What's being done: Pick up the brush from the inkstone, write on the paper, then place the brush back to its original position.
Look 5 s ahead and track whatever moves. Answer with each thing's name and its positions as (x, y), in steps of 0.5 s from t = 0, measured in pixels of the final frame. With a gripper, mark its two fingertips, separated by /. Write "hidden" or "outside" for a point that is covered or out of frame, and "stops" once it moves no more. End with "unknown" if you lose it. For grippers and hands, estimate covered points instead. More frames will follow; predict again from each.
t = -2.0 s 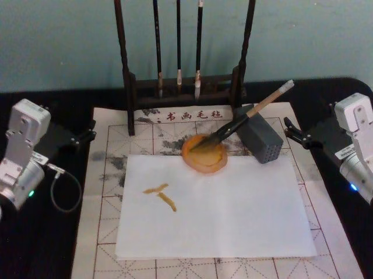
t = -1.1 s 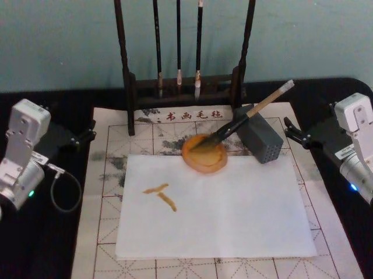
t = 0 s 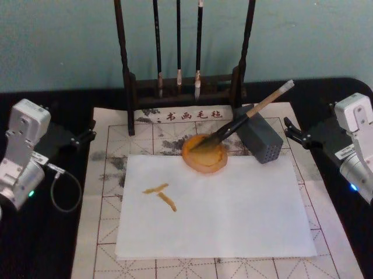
robot's right gripper: (287, 118)/(321, 100) (287, 118)/(321, 100) (280, 124)/(312, 108) (276, 116)/(305, 112) (274, 105)/(297, 112) (267, 97)/(288, 110) (260, 90)/(279, 105) (256, 87)/(274, 103) (258, 84)/(276, 101) stops

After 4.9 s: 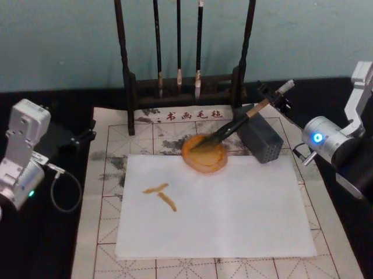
large calligraphy brush with wooden handle: (240, 119) (240, 119) (240, 118) (241, 117) (241, 113) (241, 105) (241, 98) (243, 95) (244, 92) (244, 91) (239, 96)
robot's right gripper: (258, 84)/(276, 100) (262, 87)/(272, 97) (266, 91)/(269, 94) (266, 91)/(269, 94) (268, 81)/(271, 85) (266, 70)/(270, 72) (259, 65)/(264, 66) (255, 66)/(260, 66) (256, 63)/(262, 62) (259, 56)/(265, 55) (255, 60)/(261, 58)

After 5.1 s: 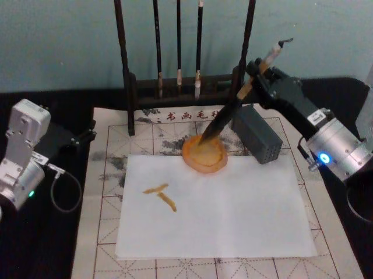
large calligraphy brush with wooden handle: (238, 97) (228, 121) (216, 138) (204, 146) (200, 149) (196, 151) (195, 152) (196, 150) (199, 148) (203, 142) (215, 123)
robot's right gripper: (253, 62)/(258, 60) (240, 87)/(244, 83) (225, 105)/(230, 101) (211, 112)/(216, 108) (203, 114)/(208, 110) (201, 117)/(206, 113) (200, 118)/(205, 114) (202, 116)/(206, 113) (205, 114)/(210, 110) (208, 112)/(213, 108) (221, 94)/(226, 90)

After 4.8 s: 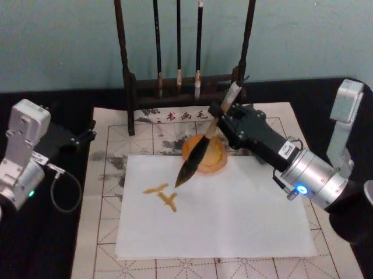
large calligraphy brush with wooden handle: (206, 137) (227, 101) (246, 85) (244, 96) (243, 106) (240, 112) (239, 114) (239, 116) (238, 116) (239, 117) (241, 119)
robot's right gripper: (214, 103)/(219, 100) (243, 64)/(248, 63) (268, 47)/(272, 49) (270, 68)/(274, 72) (268, 77)/(272, 81) (265, 81)/(268, 85) (265, 83)/(268, 87) (264, 86)/(268, 90) (264, 87)/(268, 91) (261, 83)/(270, 93) (257, 78)/(274, 97)

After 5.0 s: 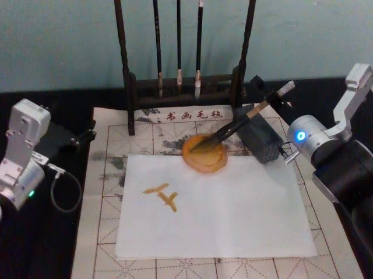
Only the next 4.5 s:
robot's right gripper: (257, 78)/(274, 97) (256, 78)/(274, 98) (264, 84)/(282, 104) (278, 96)/(298, 113) (264, 107)/(293, 109) (251, 128)/(284, 116) (250, 133)/(283, 120) stops

